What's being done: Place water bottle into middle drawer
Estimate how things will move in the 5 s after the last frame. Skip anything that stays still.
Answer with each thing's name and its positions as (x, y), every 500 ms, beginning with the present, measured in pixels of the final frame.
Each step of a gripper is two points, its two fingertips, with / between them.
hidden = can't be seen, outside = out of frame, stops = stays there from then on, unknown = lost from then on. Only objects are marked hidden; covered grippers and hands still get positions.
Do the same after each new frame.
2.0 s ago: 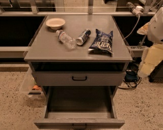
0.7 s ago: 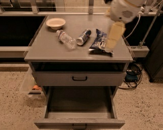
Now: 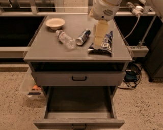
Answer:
robot gripper with yellow fingers: (96, 48)/(90, 16) (99, 47)/(101, 17) (98, 42)/(105, 17) (95, 38)/(104, 17) (91, 36)/(100, 18) (91, 36)/(101, 17) (89, 36)/(99, 17) (83, 38)/(92, 18) (78, 41)/(87, 20) (74, 42)/(83, 21) (72, 42)/(80, 21)

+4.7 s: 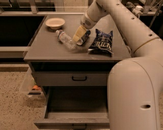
clear plastic water bottle: (66, 40) (66, 39) (65, 39) (65, 39) (65, 40) (65, 39) (65, 39) (62, 38) (56, 35) (56, 34) (56, 33)
robot gripper with yellow fingers: (73, 42)/(81, 21) (72, 42)/(80, 21) (71, 41)/(78, 21) (69, 40)/(77, 21) (68, 40)/(76, 21) (66, 41)/(74, 21) (64, 43)/(71, 22) (63, 44)/(70, 23) (63, 45)/(70, 25) stops

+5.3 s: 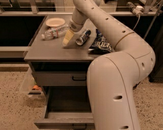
clear plastic water bottle: (56, 32) (56, 32) (56, 32) (56, 32) (56, 32) (56, 32) (55, 32) (54, 33) (53, 35) (53, 34) (52, 34)
robot gripper with yellow fingers: (64, 45)/(69, 25) (64, 44)/(68, 24) (63, 43)/(66, 23) (61, 42)/(64, 22) (60, 41)/(61, 22) (58, 41)/(60, 22) (57, 44)/(59, 25) (57, 43)/(59, 26) (57, 40)/(59, 29) stops

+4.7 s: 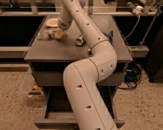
clear plastic water bottle: (53, 34) (52, 34) (50, 34) (48, 33) (46, 31) (43, 32) (44, 32) (46, 33) (46, 35) (50, 50) (53, 65)
robot gripper with yellow fingers: (58, 39)/(59, 30) (57, 39)/(58, 30) (56, 40)/(57, 31) (54, 40)/(56, 31) (52, 38)/(55, 30) (49, 39)/(52, 30) (50, 39)/(53, 31) (51, 40)/(55, 33) (50, 42)/(55, 36) (52, 56)/(57, 51) (54, 71)/(60, 66)

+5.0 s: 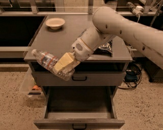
clear plastic water bottle: (53, 65) (61, 71) (69, 78) (76, 84) (81, 90) (84, 95) (83, 100) (83, 105) stops
robot gripper with yellow fingers: (54, 71)/(60, 66) (61, 78)/(67, 73) (68, 84)/(75, 80) (74, 90)/(81, 86) (78, 96)/(86, 93) (80, 100)/(88, 99) (80, 104)/(88, 103) (79, 109)/(87, 108) stops

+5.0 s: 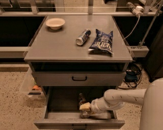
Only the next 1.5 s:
robot gripper with yellow fingers: (80, 108)/(88, 108) (80, 108)/(88, 108) (81, 110)/(89, 109) (81, 111)/(91, 109)

